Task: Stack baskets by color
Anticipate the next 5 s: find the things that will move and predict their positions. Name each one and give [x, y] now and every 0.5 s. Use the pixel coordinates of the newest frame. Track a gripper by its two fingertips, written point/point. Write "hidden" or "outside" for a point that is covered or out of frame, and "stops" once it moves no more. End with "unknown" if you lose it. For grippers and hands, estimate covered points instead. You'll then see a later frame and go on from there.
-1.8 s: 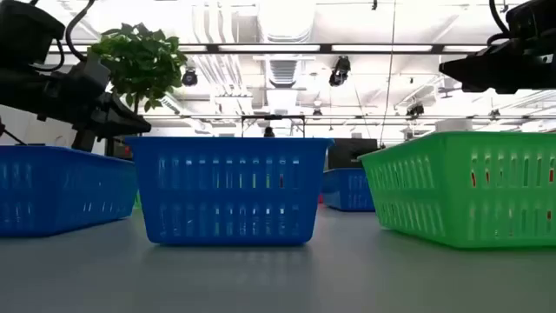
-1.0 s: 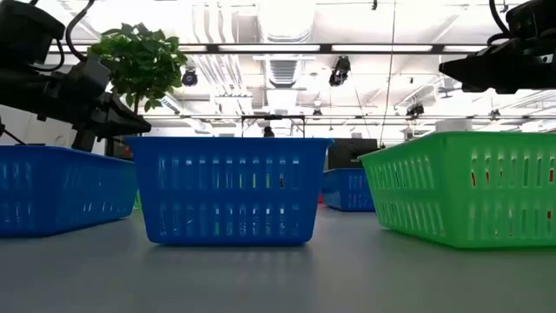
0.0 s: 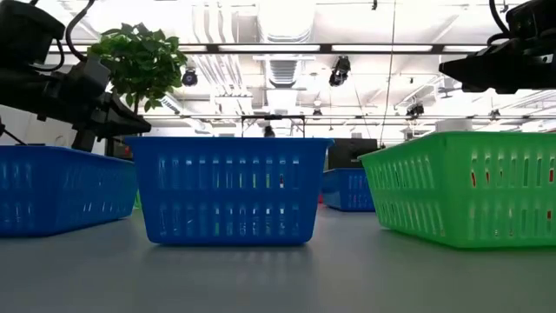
robot's left gripper: [150, 135]/[150, 135] [150, 135]/[150, 135] [150, 134]/[150, 134] [161, 102]/[161, 102] [163, 73]/[163, 73] [165, 59]/[165, 59] [204, 17]/[204, 17] [237, 34]/[237, 34] [178, 119]/[178, 119] [174, 124]/[174, 124] [190, 121]/[181, 122]
robot's right gripper: [445, 71]/[443, 72] [445, 71]/[443, 72] [441, 69]/[439, 70] [439, 70]/[438, 74] [440, 58]/[438, 62] [456, 16]/[453, 20] outside outside outside outside outside

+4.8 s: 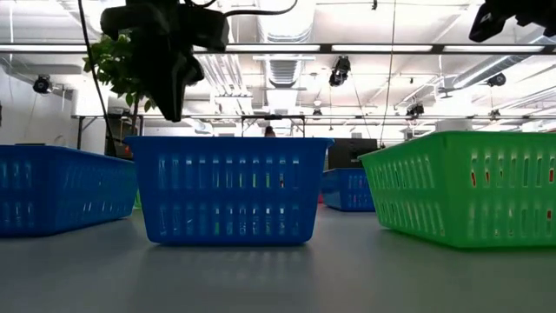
green slotted basket: [181, 190] [181, 190] [181, 190] [181, 190] [181, 190] [189, 178] [227, 129] [244, 120] [241, 145] [238, 171] [235, 183]
robot's left gripper: [179, 122]/[175, 120] [190, 129]/[176, 133] [192, 148]/[178, 154] [184, 173]/[171, 178] [183, 183]/[172, 188] [183, 179]/[183, 179] [238, 111]/[238, 111] [244, 117]/[244, 117] [243, 143]/[243, 143] [240, 148]/[240, 148] [240, 152]/[240, 152]

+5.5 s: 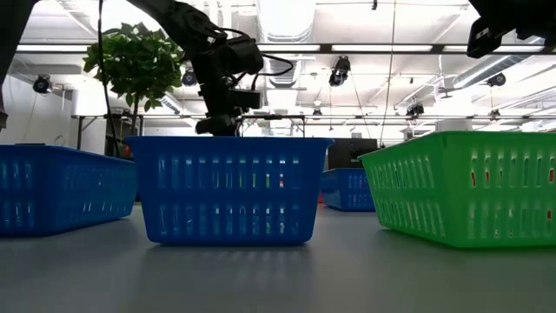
robot's left gripper: [239, 154]/[239, 154] [239, 154]/[239, 154] [238, 168]/[238, 168] [240, 167]/[237, 170] [253, 123]/[252, 125] [292, 60]/[290, 60] [308, 43]/[307, 44] [274, 28]/[277, 30] [253, 27]/[255, 29] [251, 28]/[253, 30] [251, 9]/[254, 11]
robot's right gripper: outside outside outside outside outside outside [461, 20]/[458, 24] [436, 52]/[433, 56] [418, 53]/[416, 57] [455, 111]/[454, 113] [471, 123]/[469, 125]

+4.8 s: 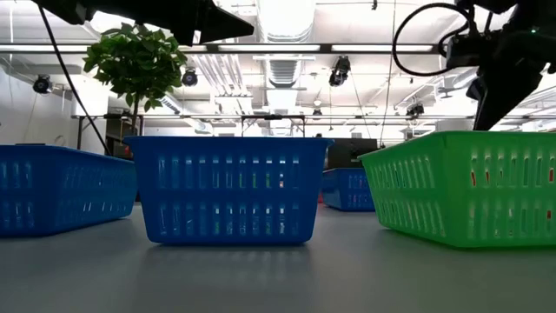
red slotted basket: [446, 190] [446, 190] [446, 190] [446, 190] [446, 190] [446, 190] [446, 190] [448, 182] [447, 125] [477, 86] [510, 88]
robot's left gripper: [251, 27]/[253, 29] outside outside stops
robot's right gripper: [474, 124]/[473, 125] [444, 124]/[442, 128] [427, 130]/[424, 133] [451, 129]/[439, 131] [466, 148]/[453, 148] [460, 164]/[450, 163] [460, 189]/[454, 189] [460, 176]/[460, 176] [448, 122]/[448, 122] [478, 74]/[478, 74] outside

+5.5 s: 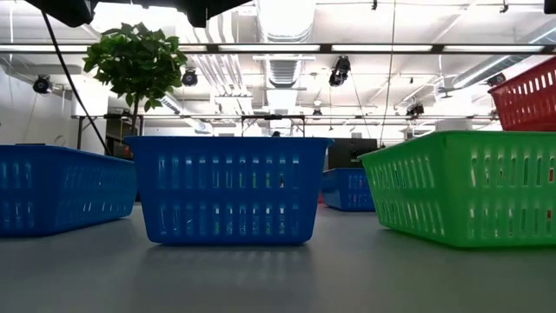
robot's left gripper: outside outside outside outside outside [264, 15]/[265, 10] [283, 60]/[285, 54] [236, 10]/outside [240, 64]/[234, 44] [247, 127]/[239, 107] [256, 182]/[253, 180]
robot's right gripper: outside outside outside outside outside [487, 65]/[482, 66] outside outside outside stops

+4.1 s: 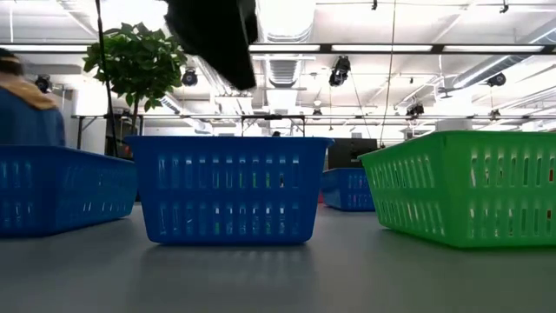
blue slotted basket: [229, 189] [230, 188] [230, 188] [230, 161] [196, 67] [142, 49] [85, 54] [54, 87] [57, 119] [56, 132] [56, 135]
robot's left gripper: [244, 87]/[239, 71] [249, 134]/[243, 117] [258, 184]/[255, 182] [252, 153]/[252, 153] [213, 48]/[213, 48] outside [23, 11]/[23, 11] outside [3, 102]/[3, 102] [11, 118]/[11, 118] outside

